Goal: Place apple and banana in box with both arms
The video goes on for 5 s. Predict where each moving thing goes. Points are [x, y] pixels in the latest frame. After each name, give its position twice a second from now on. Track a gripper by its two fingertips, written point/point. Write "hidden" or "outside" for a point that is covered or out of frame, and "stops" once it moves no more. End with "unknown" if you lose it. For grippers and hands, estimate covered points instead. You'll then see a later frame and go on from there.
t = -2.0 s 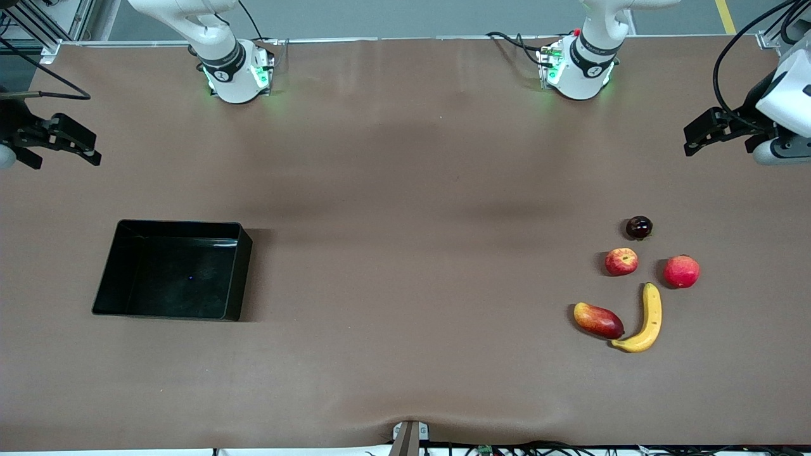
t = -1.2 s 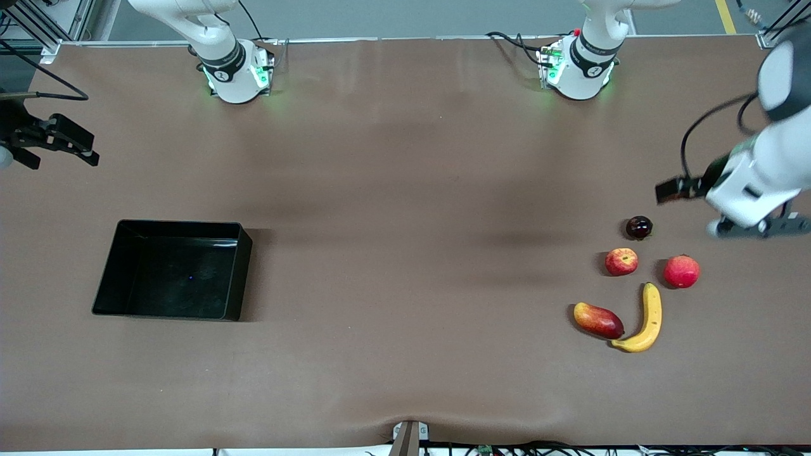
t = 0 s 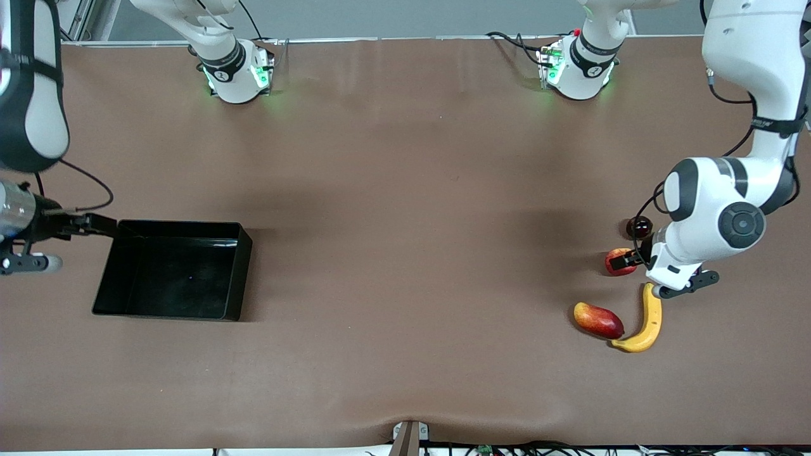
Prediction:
black box: [172, 270] [172, 270] [172, 270] [173, 270] [176, 267] [196, 262] [253, 250] [330, 242] [389, 245] [413, 248] [417, 247]
red apple: [621, 261] [620, 260] [619, 258] [618, 256] [617, 248] [621, 243] [626, 240] [624, 237] [612, 234] [598, 233] [595, 232]
robot's left gripper: [615, 265]/[648, 253] [610, 265]/[641, 254] [613, 263]/[636, 255] [610, 259]/[634, 251] [616, 247]/[642, 240] [608, 247]/[635, 241] [618, 243]/[646, 236] [613, 239]/[642, 232] [603, 236]/[633, 230] [584, 234]/[613, 226] [583, 234]/[612, 225]
robot's right gripper: [70, 236]/[115, 234] [72, 261]/[112, 261] [80, 282]/[117, 280] [97, 279]/[114, 278] [112, 278]/[114, 278] [119, 275]/[121, 275] [186, 264]/[188, 264] [260, 260]/[262, 259] [328, 256]/[330, 256] [351, 259]/[354, 258] [342, 261]/[360, 261]

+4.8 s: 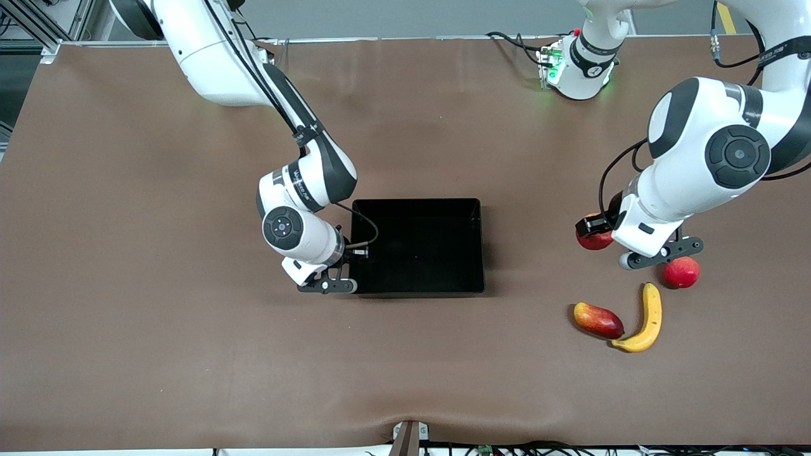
red apple: [596, 232] [589, 231] [551, 226] [495, 227] hidden hidden [442, 228] stops
robot's left gripper: [583, 234]/[612, 226] [582, 233]/[611, 225] [555, 231]/[582, 221] [485, 229]/[510, 217] [431, 230]/[454, 220] [431, 229]/[453, 220] [427, 235]/[459, 222] [486, 258]/[524, 243] [574, 285]/[615, 279] [621, 304]/[661, 307] [630, 314]/[668, 325]
robot's right gripper: [349, 259]/[358, 259] [302, 262]/[337, 264] [215, 259]/[254, 266] [109, 257]/[151, 265] [16, 220]/[65, 225] [5, 157]/[61, 158] [19, 172]/[74, 171] [22, 170]/[76, 168] stops

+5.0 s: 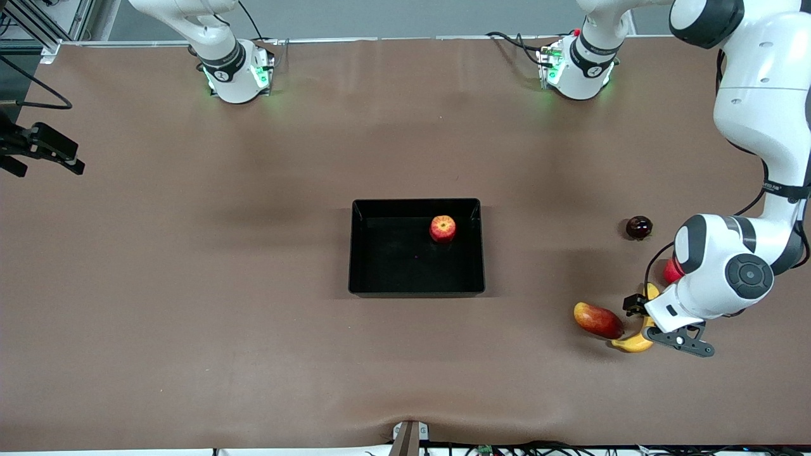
yellow banana: [645, 322] [646, 322] [655, 322] [660, 313] [600, 288] [488, 255] [414, 238] [403, 238] [404, 248] [398, 251] [398, 251]
robot's left gripper: [630, 314]/[668, 326] [638, 318]/[669, 329] [650, 325]/[664, 329] [679, 317]/[695, 323] [599, 288]/[615, 291] [474, 244]/[489, 243] [408, 231]/[421, 229] [399, 231]/[411, 229] [401, 242]/[413, 240] [397, 249]/[409, 247] [402, 264]/[439, 257]

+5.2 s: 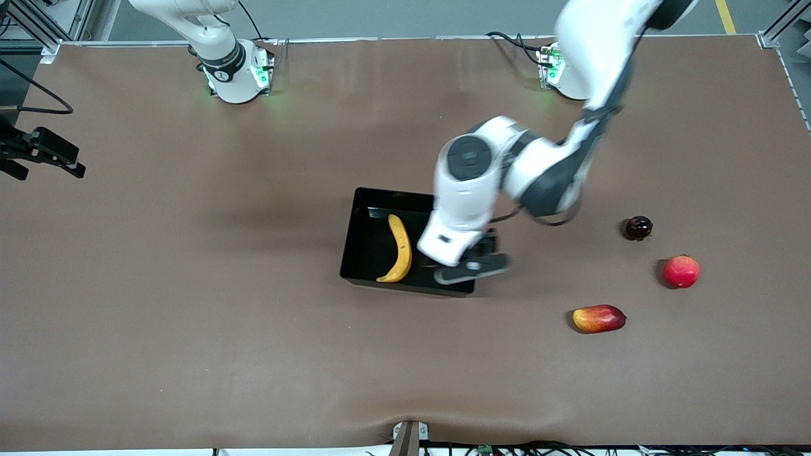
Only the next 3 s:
robot's left gripper: [439, 269]/[478, 260] [541, 256]/[588, 245] [605, 222]/[658, 212] [647, 192]/[702, 186] [645, 150]/[700, 147] [662, 139]/[718, 135] [663, 140]/[718, 137]

